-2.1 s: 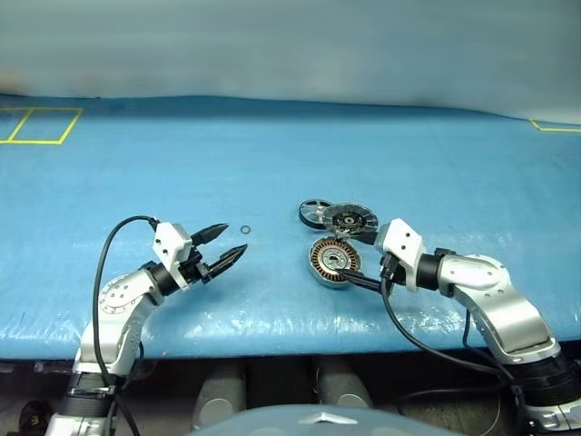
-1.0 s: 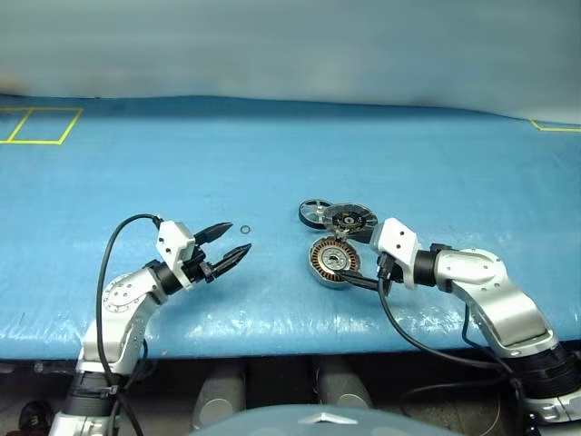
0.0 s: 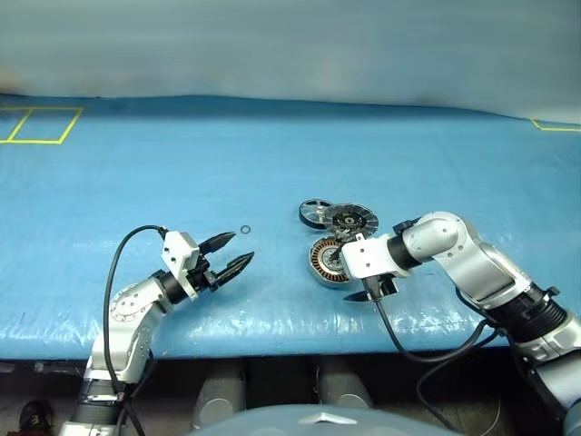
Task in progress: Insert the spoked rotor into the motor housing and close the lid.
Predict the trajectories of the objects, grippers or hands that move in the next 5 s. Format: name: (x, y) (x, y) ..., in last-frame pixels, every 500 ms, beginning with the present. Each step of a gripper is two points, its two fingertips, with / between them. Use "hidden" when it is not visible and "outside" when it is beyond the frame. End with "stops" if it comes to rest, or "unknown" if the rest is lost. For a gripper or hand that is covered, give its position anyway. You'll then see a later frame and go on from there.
motor housing with copper coils: (334, 262) (335, 262) (325, 263) (296, 265) (278, 264) stops
round metal motor lid: (350, 220) (352, 222) (340, 223) (309, 223) (285, 221) (274, 220) stops
small dark ring washer: (245, 230) (245, 230) (244, 230) (241, 231) (241, 230) (243, 230) (245, 230) (245, 230) (245, 230) (237, 232) (230, 239)
left gripper: (236, 233)/(254, 253) (234, 233)/(253, 251) (226, 234)/(246, 251) (211, 239)/(232, 255) (208, 237)/(230, 255) (216, 233)/(236, 251) (223, 225)/(242, 241) (231, 219)/(250, 235) (244, 222)/(255, 234) (240, 227)/(247, 235) (231, 235)/(237, 242)
right gripper: (330, 257)/(342, 299) (330, 259)/(340, 292) (318, 261)/(326, 289) (291, 263)/(298, 290) (274, 256)/(282, 290) (294, 247)/(294, 286) (331, 243)/(317, 277) (330, 243)/(315, 277) (325, 242)/(310, 277) stops

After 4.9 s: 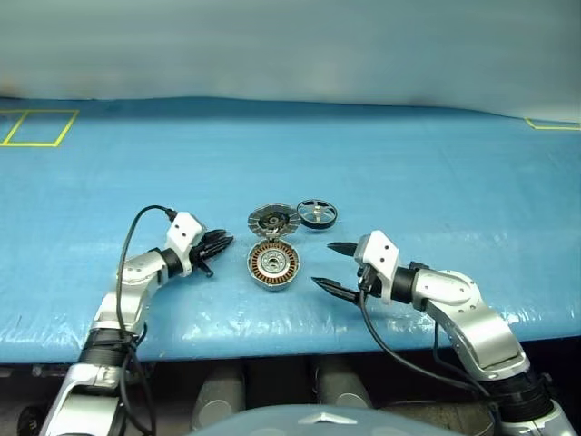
small dark ring washer: (226, 235) (247, 253) (271, 255) (278, 257) (279, 258) (278, 259) stops
left gripper: (227, 232)/(233, 238) (250, 248)/(251, 260) (275, 248)/(276, 261) (282, 249)/(284, 261) (283, 251)/(284, 263) (281, 248)/(283, 262) (276, 241)/(281, 259) (261, 233)/(269, 254) (268, 243)/(273, 256) (274, 252)/(276, 258) (276, 255)/(278, 260)
right gripper: (327, 245)/(310, 277) (325, 249)/(310, 280) (323, 249)/(307, 280) (324, 249)/(308, 280) (322, 248)/(306, 279) (318, 248)/(302, 281) (316, 249)/(299, 283) (314, 251)/(297, 285) (320, 246)/(302, 278) (326, 242)/(308, 272) (327, 240)/(309, 269)

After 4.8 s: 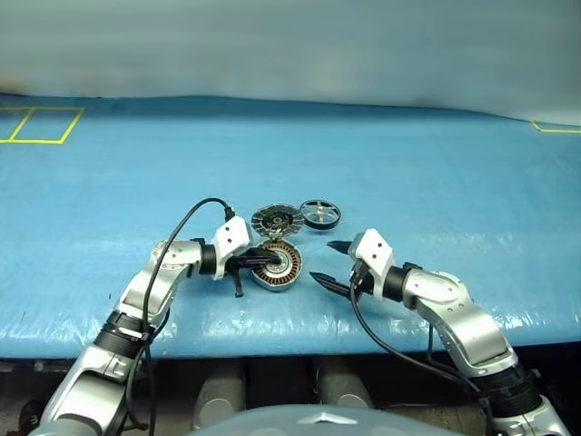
left gripper: (279, 256)/(281, 261) (272, 254)/(273, 258) (260, 258)/(261, 262) (254, 261)/(255, 265) stops
right gripper: (326, 243)/(309, 272) (329, 237)/(310, 264) (335, 222)/(316, 247) (333, 210)/(320, 231) (330, 207)/(320, 223) (327, 214)/(316, 227) (324, 217)/(316, 227) (321, 219)/(314, 227) (319, 221)/(309, 231) (321, 223)/(299, 235) (327, 214)/(302, 227)

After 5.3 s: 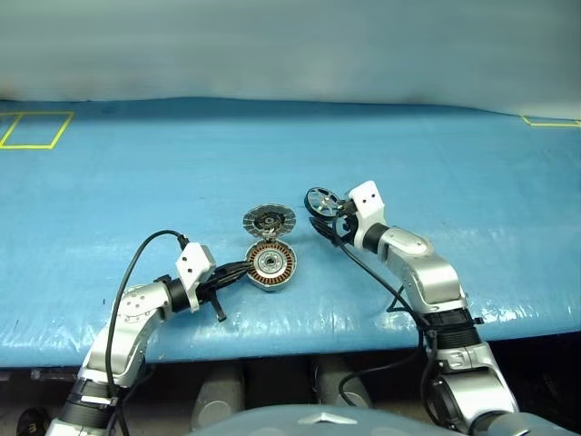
spoked rotor: (323, 204) (321, 203) (321, 205) (321, 214) (321, 233) (297, 248) (285, 252) (275, 257) (272, 258) stops
left gripper: (253, 263)/(254, 267) (253, 263)/(254, 266) (253, 263)/(254, 267) (252, 264)/(253, 268) (252, 265)/(253, 269) (247, 266)/(249, 269) (244, 268)/(245, 272) stops
right gripper: (332, 204)/(309, 218) (332, 199)/(323, 205) (329, 208)/(324, 212) (328, 220)/(324, 224) (330, 239)/(325, 243) (307, 254)/(303, 258) (296, 257)/(292, 262) (285, 260)/(281, 265) (282, 255)/(277, 264) (280, 249)/(274, 262) (278, 243)/(271, 261)

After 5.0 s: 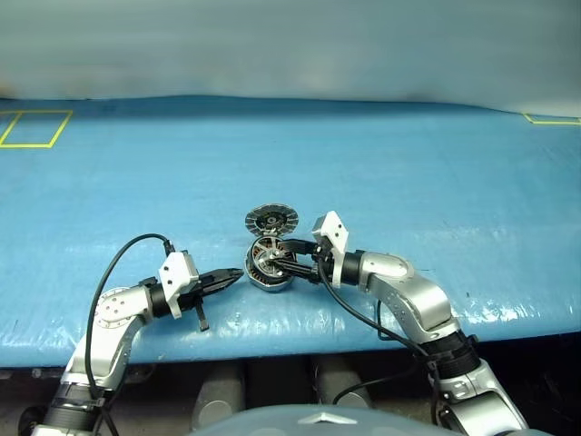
right gripper: (278, 243)/(271, 261) (274, 247)/(269, 257) (275, 249)/(271, 256) (277, 250)/(273, 259) (275, 247)/(271, 255) (274, 249)/(271, 253) (270, 253)/(267, 258) (267, 257)/(264, 262) (267, 261)/(264, 265) (284, 249)/(282, 252) (303, 221)/(301, 224)

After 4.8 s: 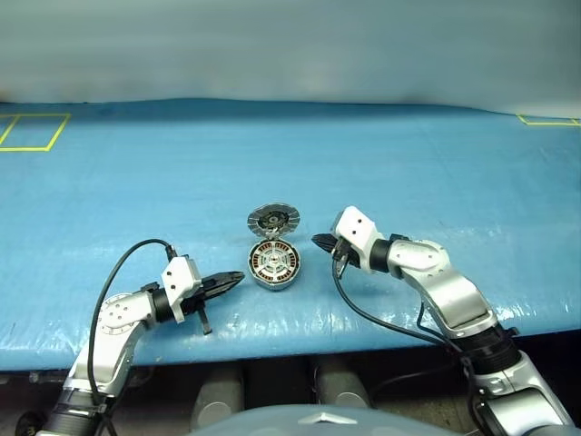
round metal motor lid: (274, 220) (274, 220) (274, 247) (274, 260) stops
left gripper: (244, 273)/(245, 276) (241, 269)/(242, 272) (233, 269)/(234, 272) (231, 265)/(233, 268) (238, 267)/(240, 271) stops
right gripper: (313, 237)/(311, 240) (288, 197)/(286, 200) (270, 240)/(268, 243) (258, 262)/(256, 265) (273, 234)/(261, 254) (277, 237)/(259, 270) (275, 239)/(256, 272) (274, 240)/(258, 268) (273, 239)/(257, 264) stops

